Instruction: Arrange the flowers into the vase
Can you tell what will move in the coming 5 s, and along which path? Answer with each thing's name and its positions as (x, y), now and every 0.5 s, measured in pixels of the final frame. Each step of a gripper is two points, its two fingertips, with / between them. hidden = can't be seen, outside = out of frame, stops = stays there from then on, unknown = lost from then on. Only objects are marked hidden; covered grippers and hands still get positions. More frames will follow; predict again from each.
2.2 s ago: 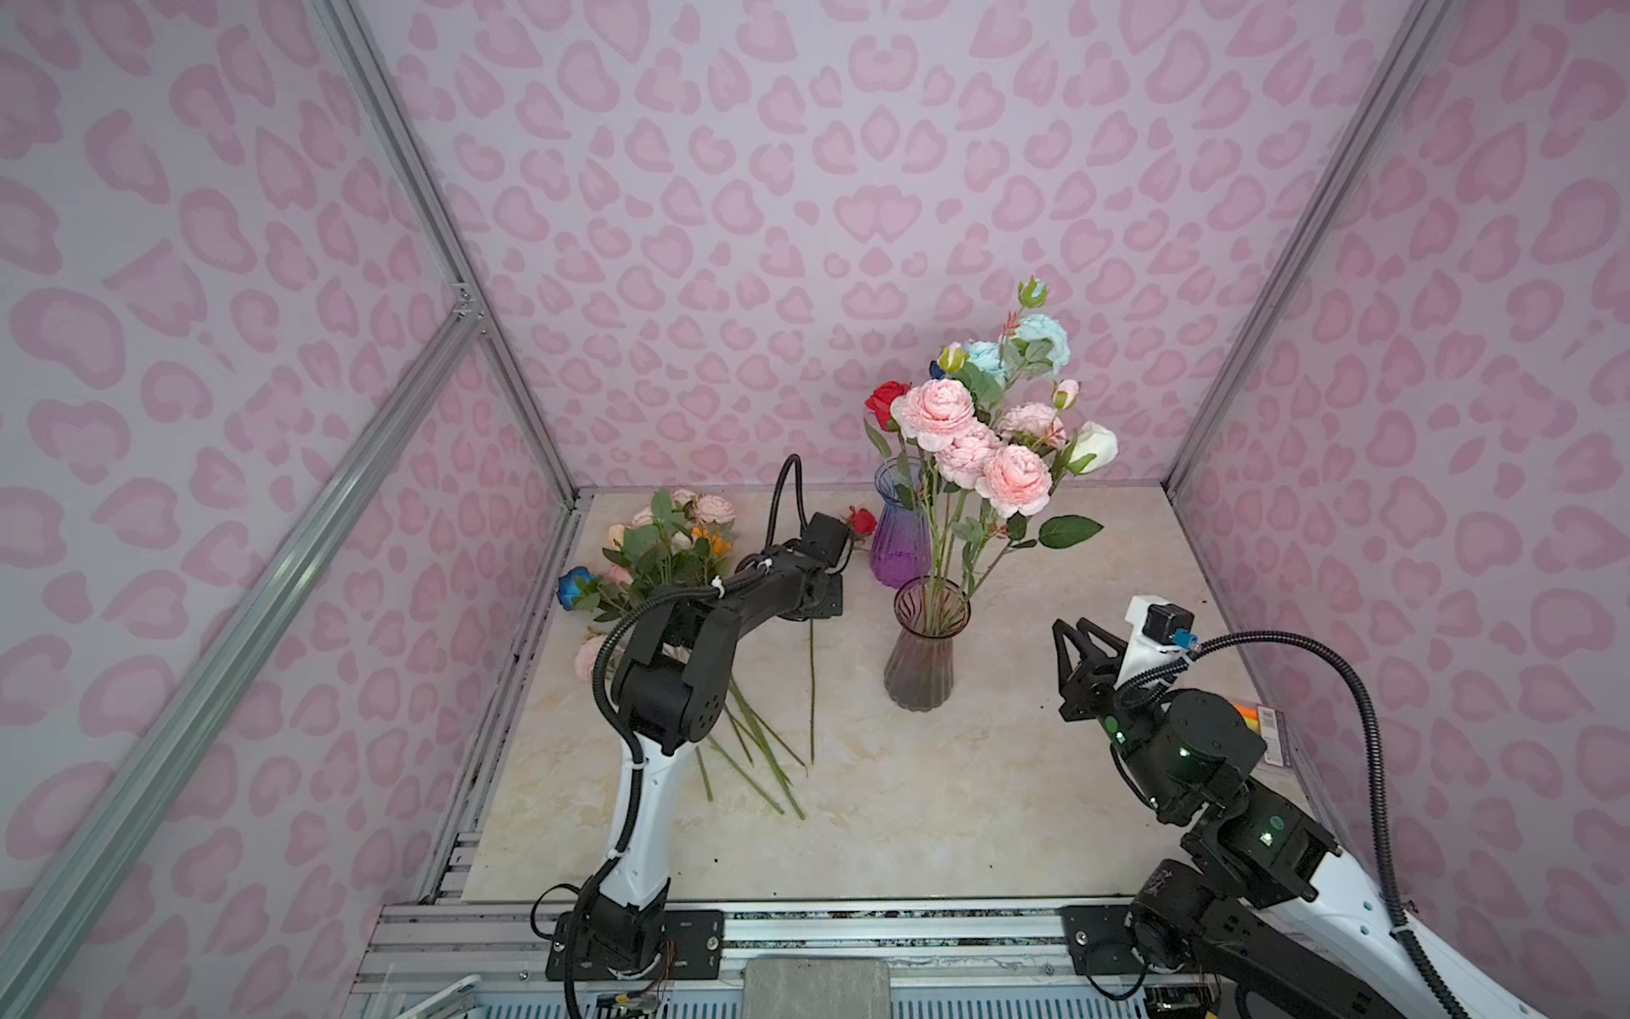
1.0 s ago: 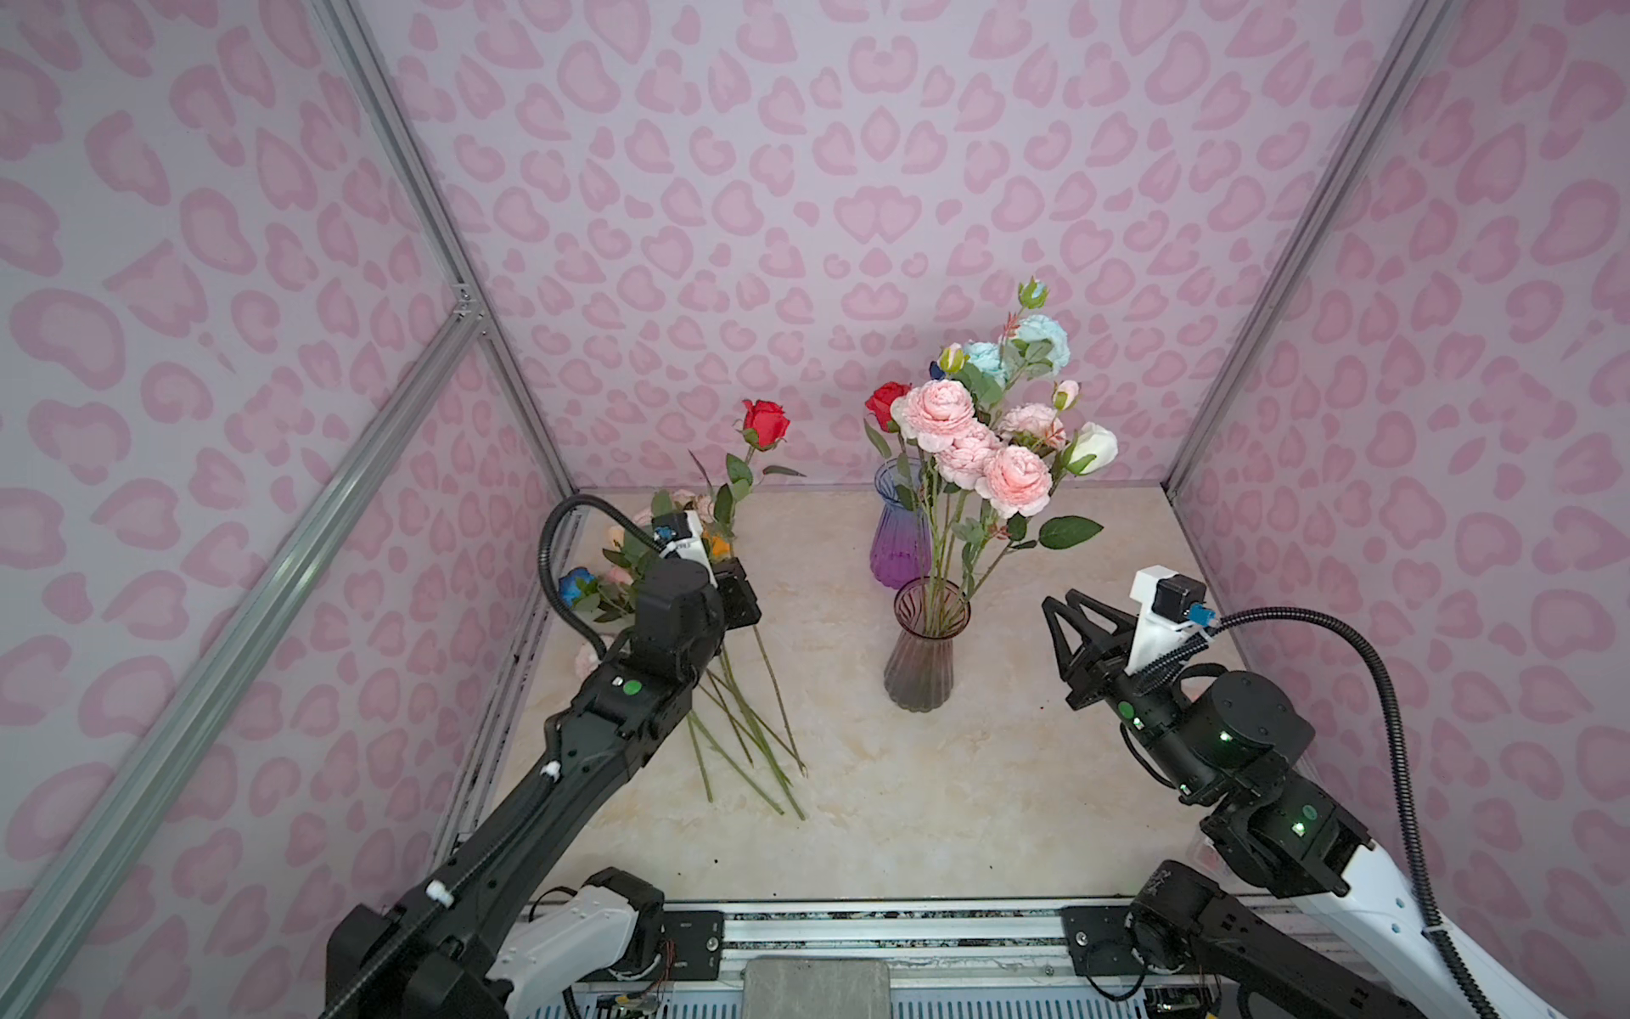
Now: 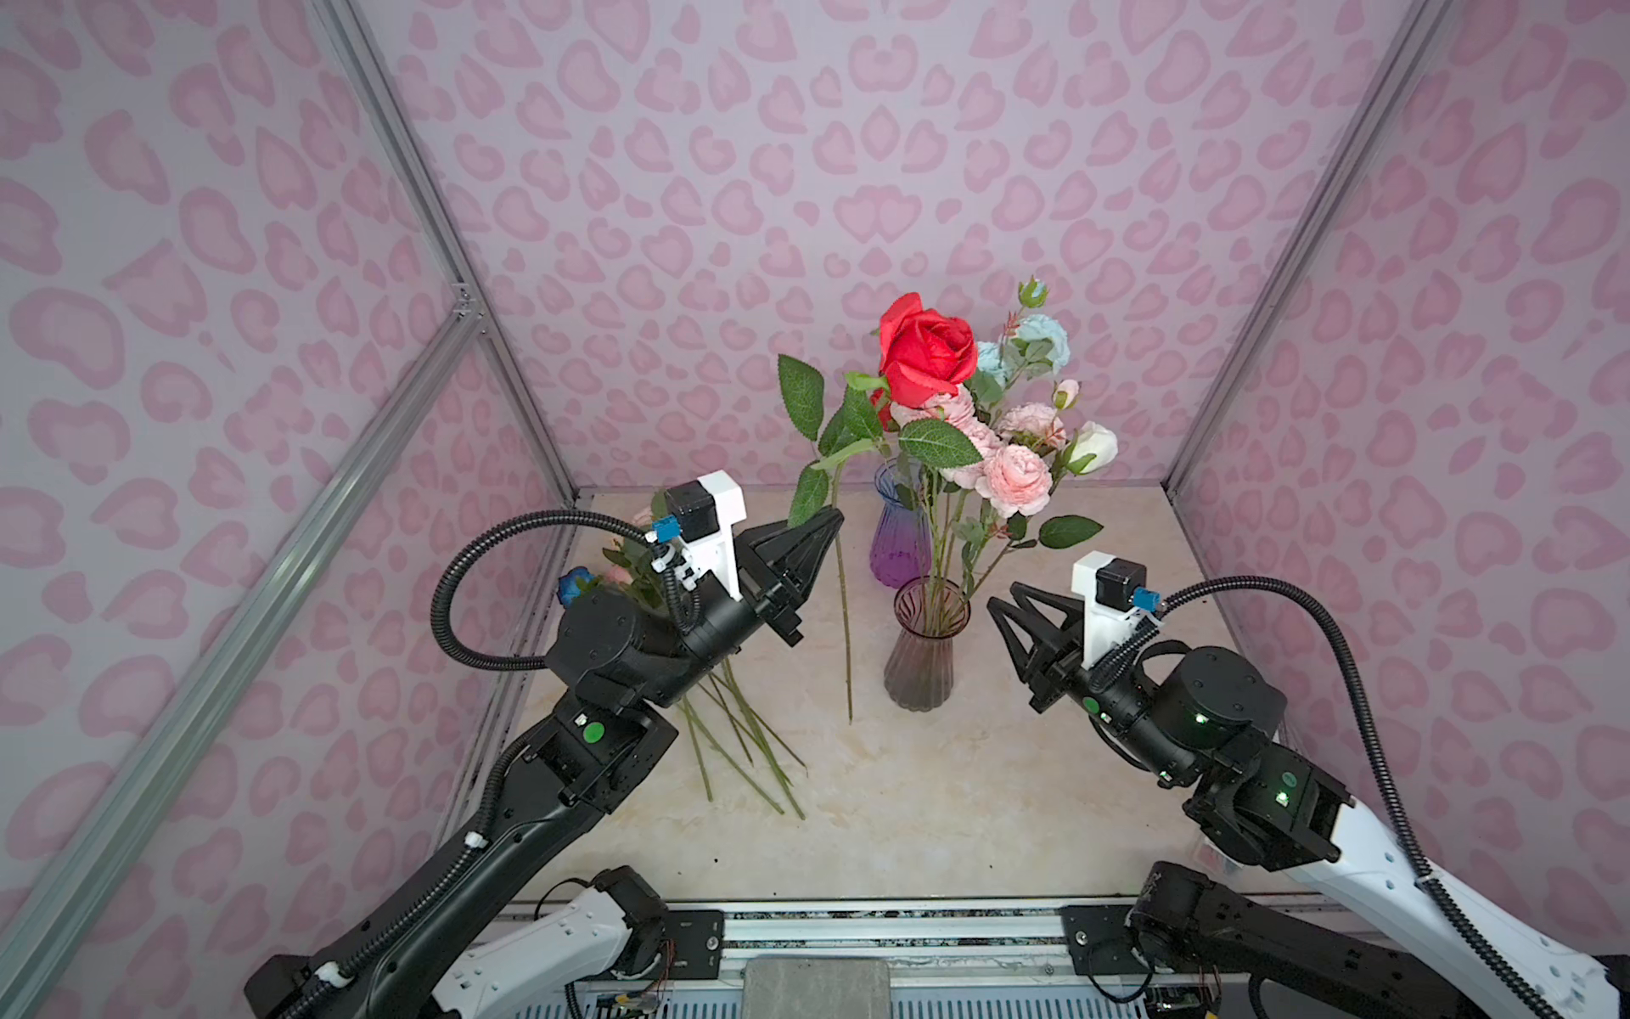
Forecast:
red rose: (876, 459) (993, 418) (1014, 425) (988, 479) (963, 530) (965, 532) (965, 532) (968, 532) (970, 532) (968, 538) (1003, 518)
mixed flower bouquet: (986, 464) (986, 464) (986, 464) (986, 464) (986, 464) (986, 464) (986, 464) (983, 461) (975, 459) (945, 461) (986, 447)
robot's left gripper: (839, 514)/(841, 515) (927, 459)/(929, 461) (947, 452)/(949, 454) (925, 504)/(927, 505) (896, 533)/(912, 541) (819, 547)/(843, 556) (696, 650)/(733, 638) (654, 682)/(696, 661) stops
robot's right gripper: (991, 600)/(1011, 588) (1036, 598)/(1058, 589) (1055, 599)/(1078, 592) (1052, 599)/(1074, 592) (1047, 601)/(1071, 595) (1063, 589)/(1091, 589) (989, 607)/(1010, 613) (965, 613)/(982, 620) (952, 612)/(968, 617) (954, 609)/(960, 611) (972, 603)/(978, 605)

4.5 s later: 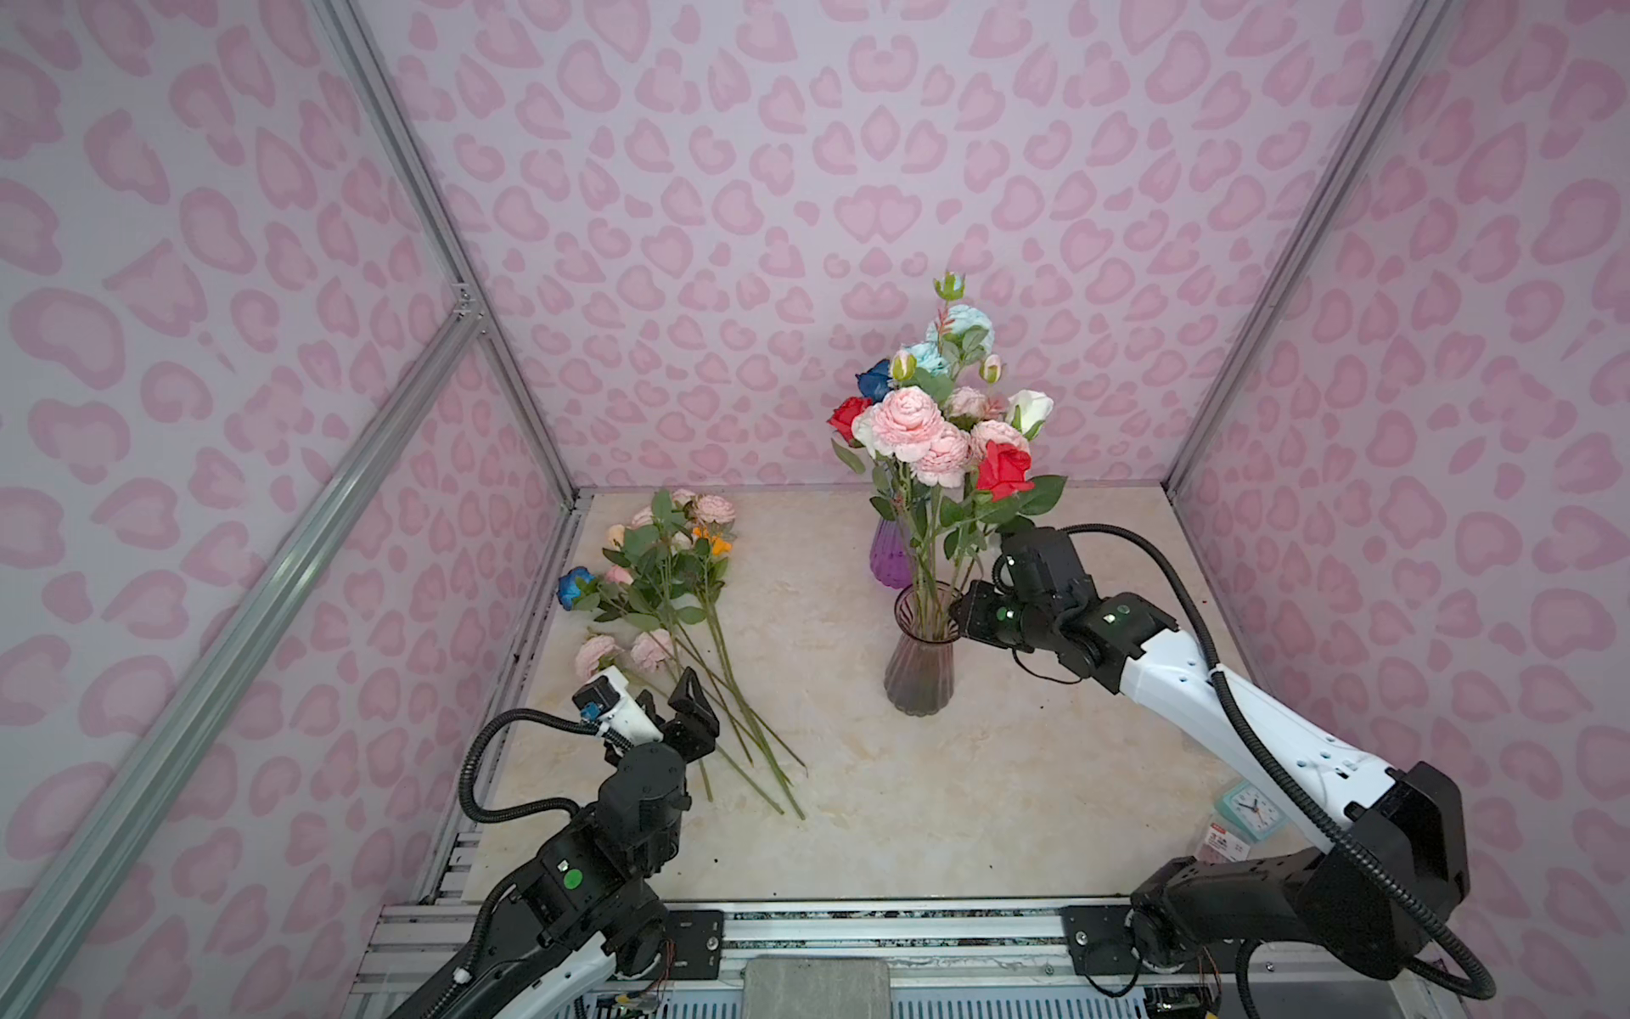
red rose: (968, 538) (1003, 518) (1042, 487) (1051, 440) (1062, 413) stops
brown glass vase: (925, 650) (952, 634) (983, 602) (1002, 555) (1005, 530) stops
mixed flower bouquet: (945, 461) (986, 447) (1035, 421) (1061, 381) (1070, 359) stops
robot's right gripper: (954, 609)/(960, 611) (972, 603)/(978, 605) (1023, 564)/(1028, 566) (1045, 508)/(1050, 511) (1042, 484)/(1047, 487) (1051, 490)/(1069, 499) (1005, 529)/(1029, 539) (936, 473)/(964, 483) (927, 475)/(948, 482) (930, 480)/(938, 483) (932, 489)/(935, 491)

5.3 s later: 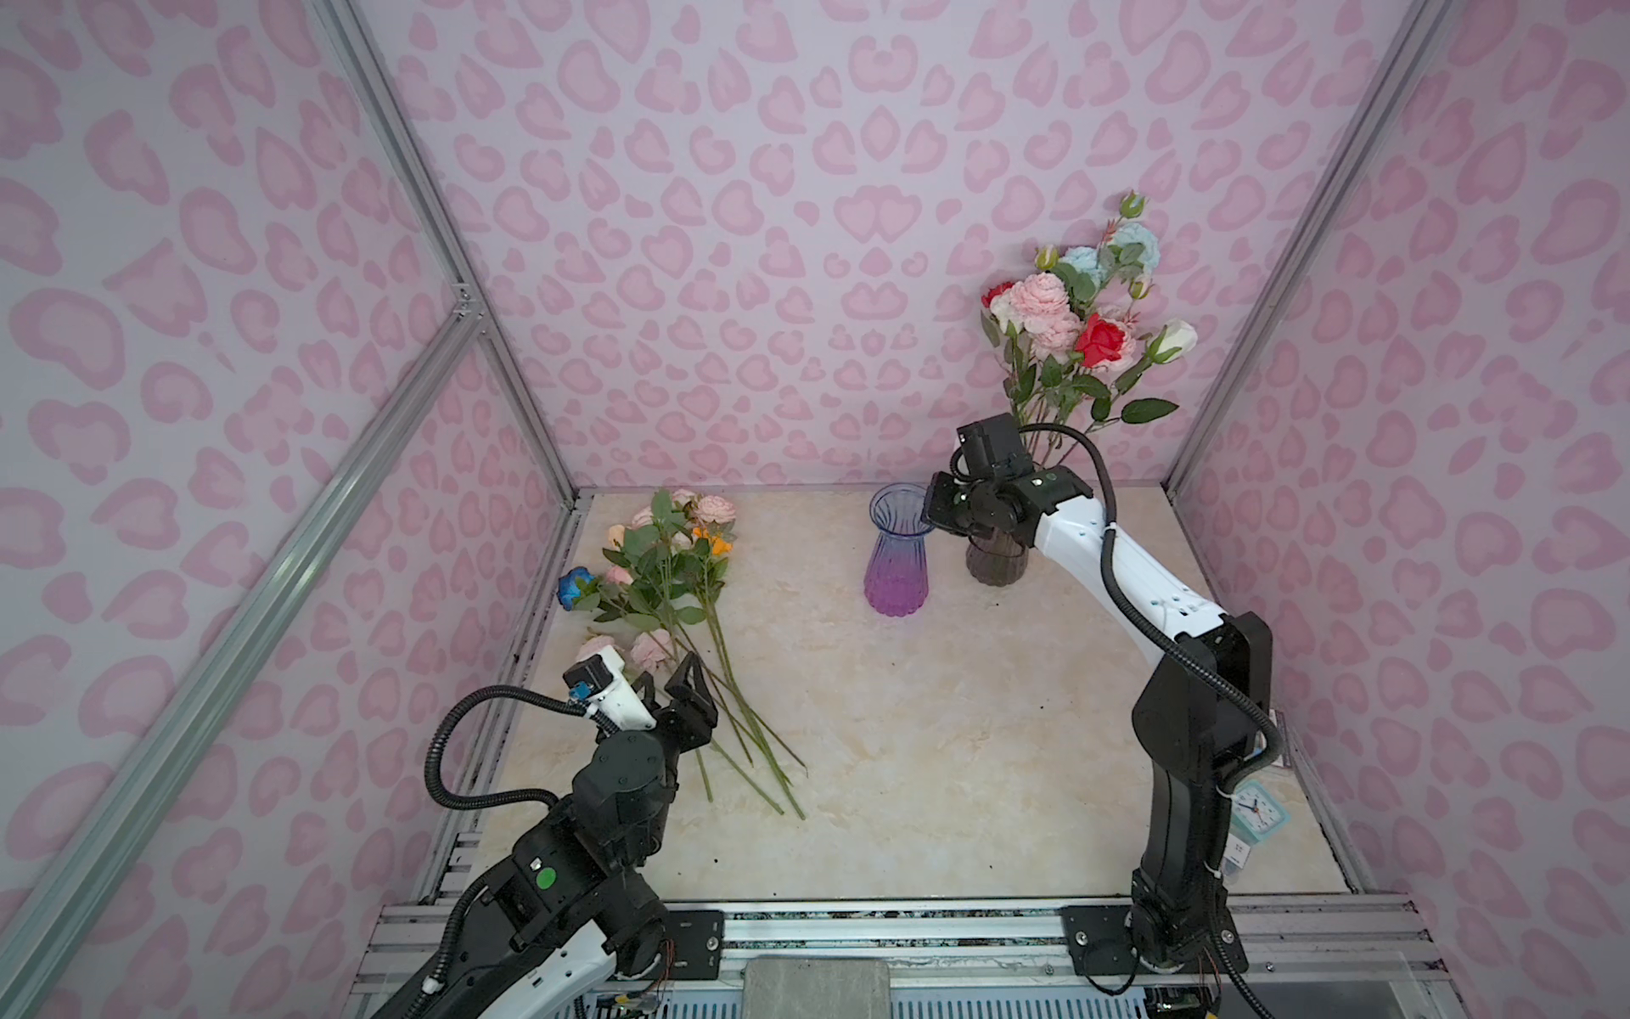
purple-blue glass vase: (899, 550) (901, 638) (905, 654) stops
long-stemmed pink flower spray: (693, 611) (693, 611) (693, 611) (693, 611) (693, 611) (686, 594) (690, 560) (773, 525) (866, 446) (943, 417) (951, 417)
small pink rose spray: (683, 622) (683, 622) (683, 622) (683, 622) (683, 622) (681, 604) (677, 574) (671, 583) (676, 595) (698, 632) (698, 632)
robot's left gripper: (651, 672)/(694, 655) (675, 666)/(720, 649) (684, 655)/(731, 639) (666, 646)/(698, 628) (678, 682)/(695, 672) (688, 691)/(691, 690) (710, 651)/(713, 650) (751, 646)/(753, 646) (808, 603)/(811, 603) (857, 604)/(859, 605) (857, 615)/(859, 617)
robot's right gripper: (925, 509)/(928, 510) (925, 600)/(929, 600) (924, 610)/(942, 611) (987, 583)/(1004, 583) (995, 604)/(1007, 603) (991, 598)/(1002, 597) (993, 596)/(1004, 595) (998, 595)/(1008, 595) (956, 542)/(979, 539) (893, 506)/(912, 502) (887, 493)/(888, 493)

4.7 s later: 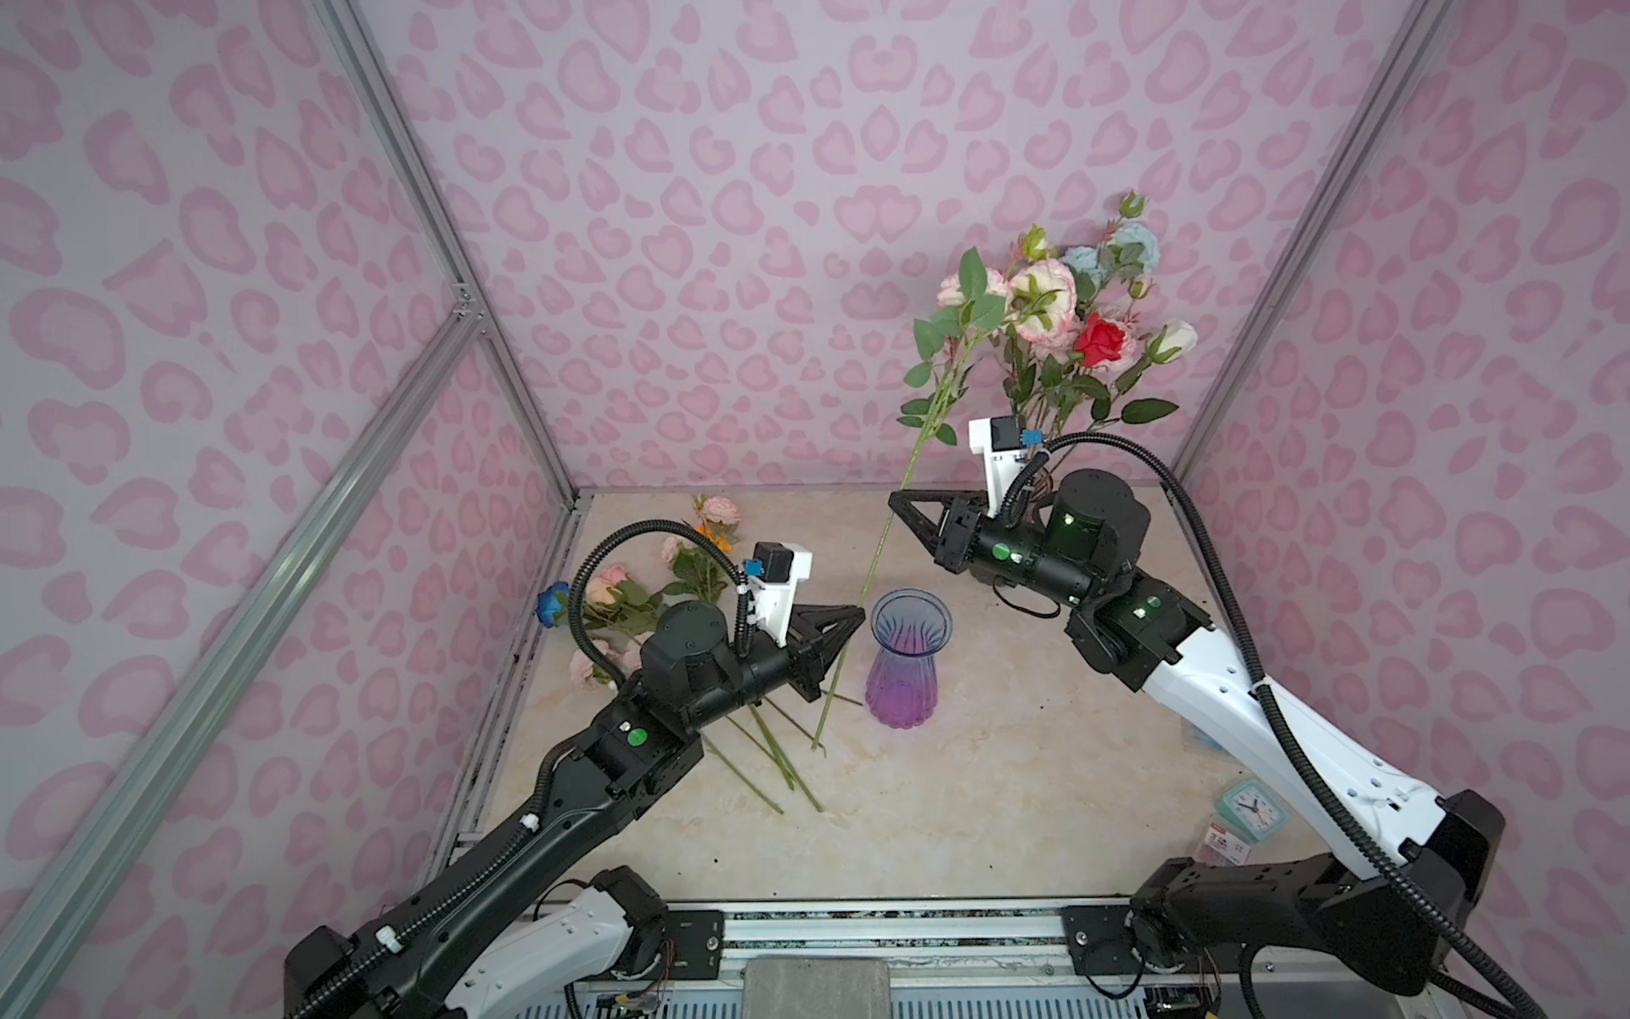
long-stemmed pink flower spray: (953, 428) (950, 408) (956, 384) (1080, 295) (1055, 358) (982, 453) (945, 479) (926, 473) (908, 466) stops
blue rose: (634, 660) (634, 660) (634, 660) (634, 660) (634, 660) (634, 660) (634, 660) (634, 660) (634, 660) (635, 634) (636, 594)
robot's left gripper: (861, 613)/(863, 614) (852, 616)/(854, 618) (826, 604)/(852, 620) (753, 602)/(787, 612) (733, 610)/(769, 614) (735, 626)/(769, 627) (735, 627)/(768, 626) (729, 623)/(762, 617) (685, 654)/(705, 640) (686, 687)/(697, 679) (692, 689)/(693, 688)
robot's right gripper: (893, 496)/(898, 495) (884, 495)/(885, 495) (883, 490)/(883, 489) (970, 425)/(970, 425) (973, 478)/(974, 478) (924, 559)/(926, 559) (927, 573)/(938, 570) (946, 580)/(956, 577) (972, 594)/(979, 592) stops

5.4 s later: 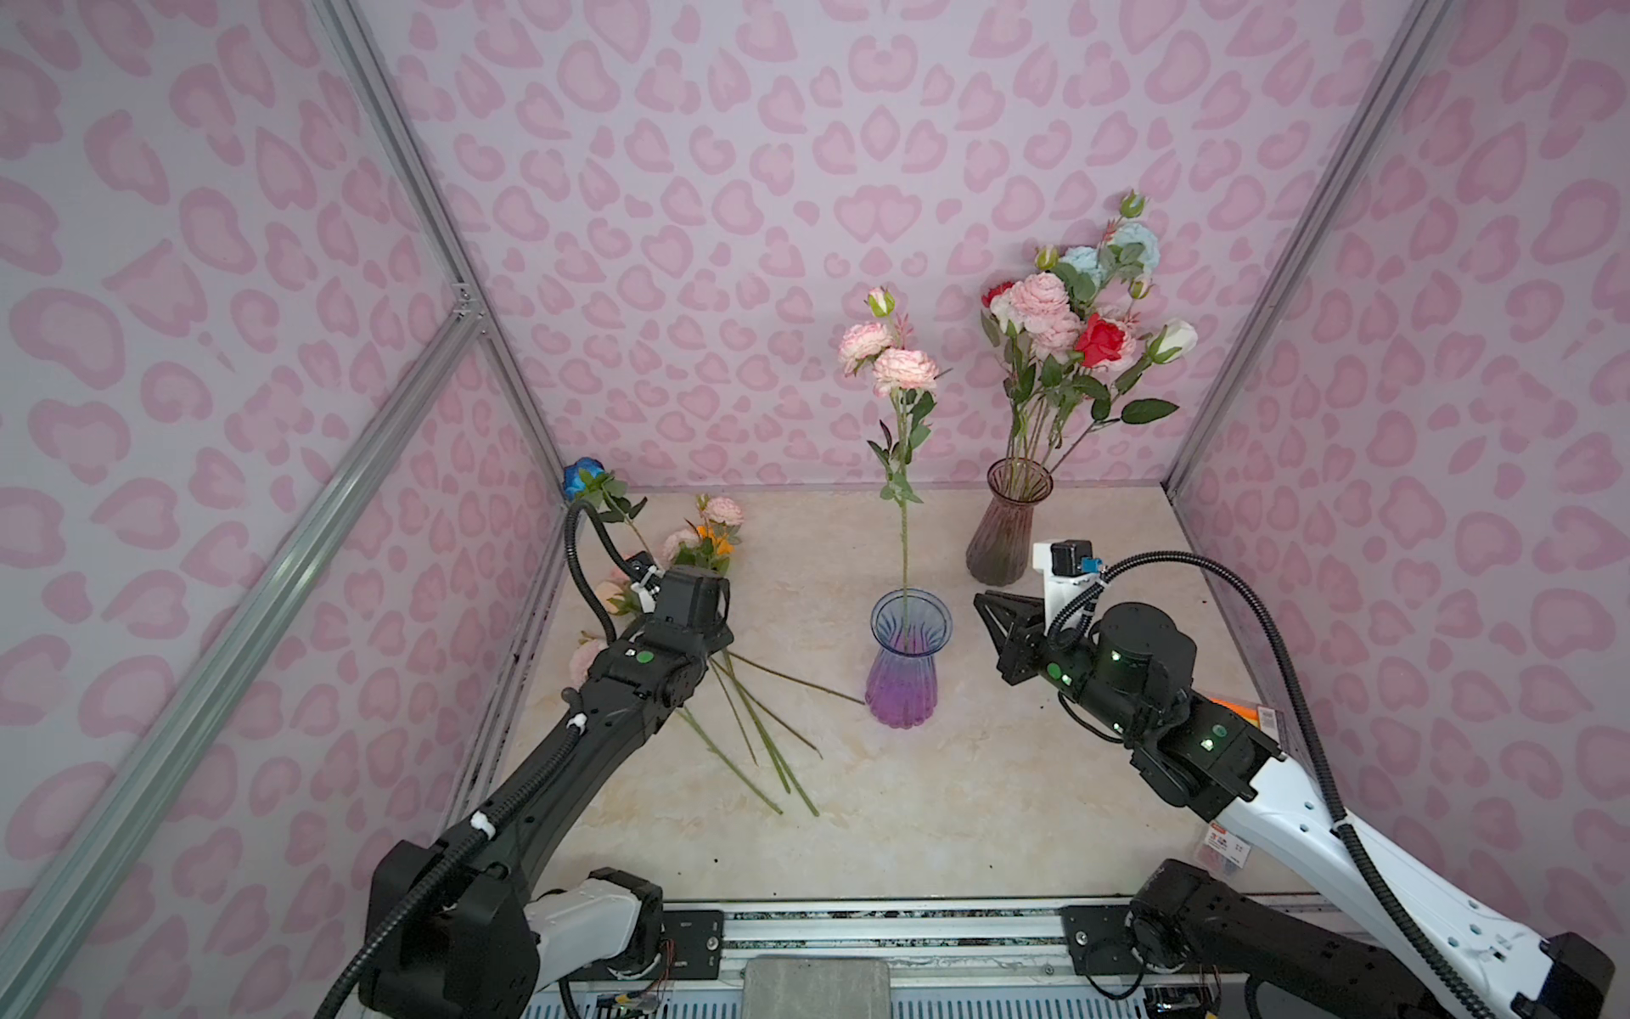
blue rose: (637, 560) (786, 494) (893, 455) (945, 446) (1002, 401) (973, 436) (946, 496) (956, 507) stops
robot's left gripper: (690, 621)/(692, 620) (764, 591)/(766, 591) (872, 607)/(874, 608) (856, 595)/(879, 613) (697, 617)/(750, 614) (680, 630)/(733, 620) (683, 646)/(735, 633) (683, 649)/(737, 633) (660, 671)/(692, 645) (683, 741)/(709, 718) (697, 723)/(700, 720)
robot's right gripper: (976, 598)/(983, 596) (956, 570)/(976, 562) (866, 552)/(884, 536) (871, 537)/(871, 536) (969, 433)/(970, 433) (941, 490)/(942, 489) (915, 549)/(930, 545) (924, 552)/(946, 545) (963, 570)/(979, 564) (970, 585)/(987, 578) (974, 584)/(990, 578)

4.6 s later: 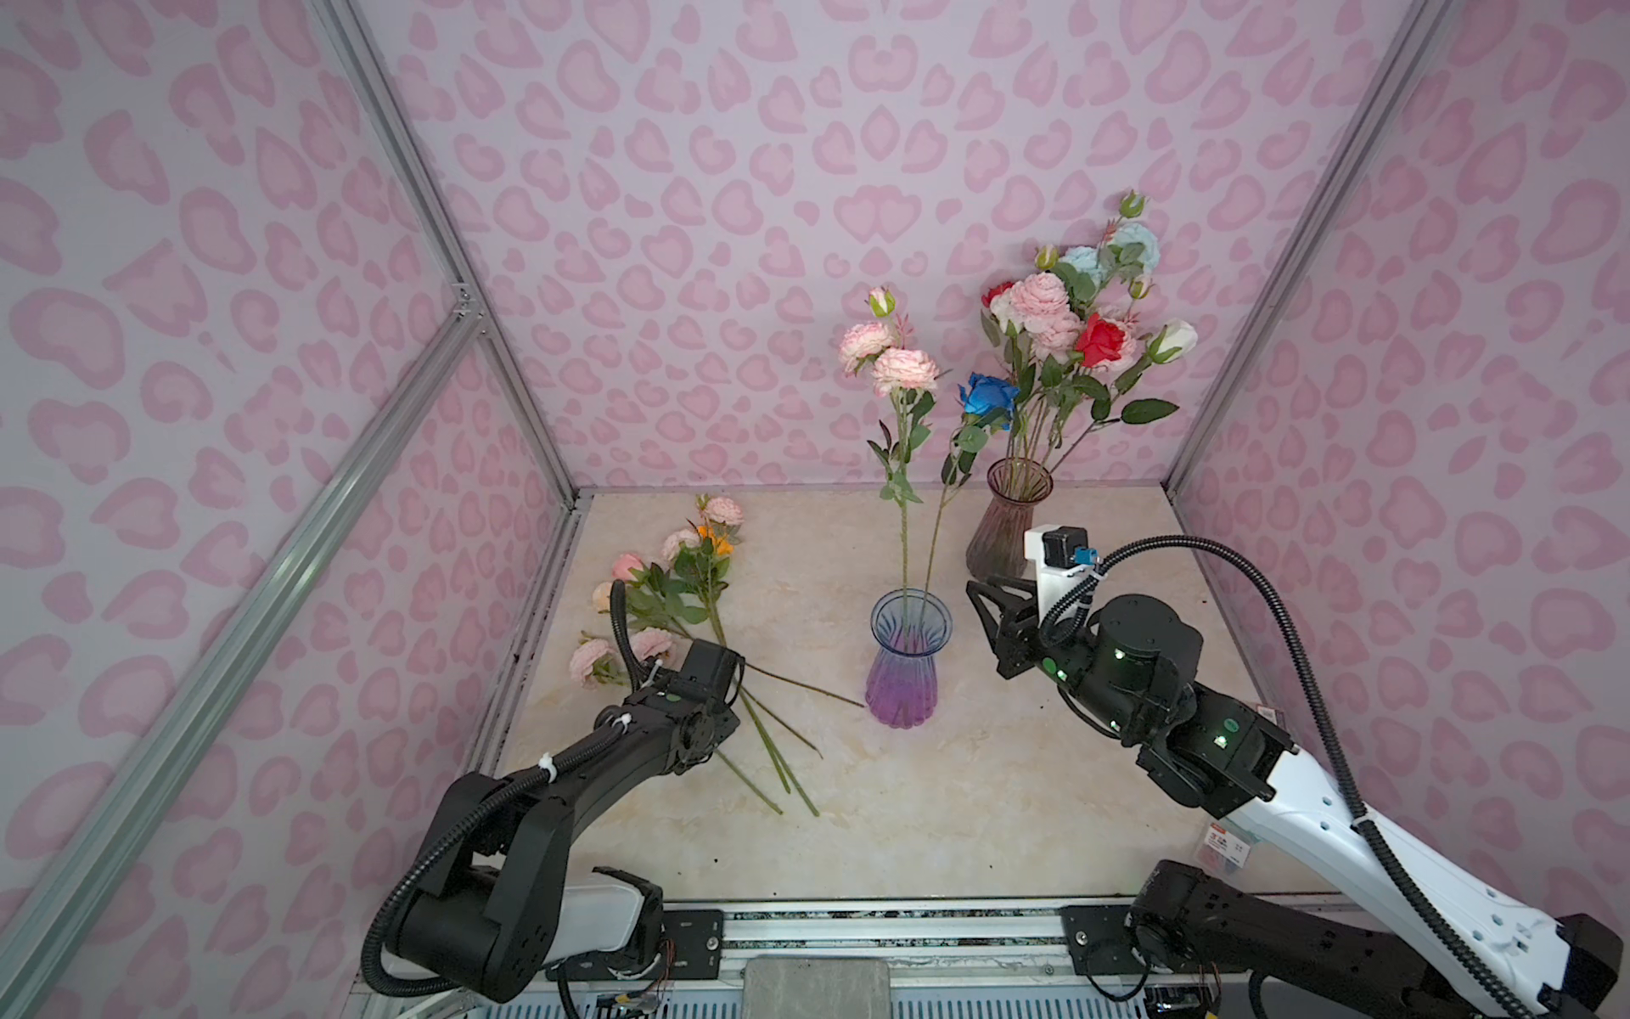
short-stemmed pink flower spray: (665, 703) (662, 680) (660, 566) (829, 451) (937, 415) (958, 463) (950, 554) stops
robot's left gripper: (690, 740)/(711, 723) (693, 713)/(696, 710) (701, 627)/(704, 625) (838, 556)/(842, 558) (932, 507)/(935, 510) (940, 554)/(944, 557) (911, 564)/(925, 572) (845, 552)/(871, 562) (687, 627)/(715, 611) (703, 655)/(717, 643) (708, 656)/(711, 654)
robot's right gripper: (969, 585)/(986, 578) (974, 582)/(990, 576) (963, 568)/(984, 559) (941, 570)/(964, 555) (1008, 568)/(1034, 556) (1025, 577)/(1051, 568) (1018, 578)/(1044, 568) (1018, 579)/(1045, 569) (1015, 590)/(1039, 582) stops

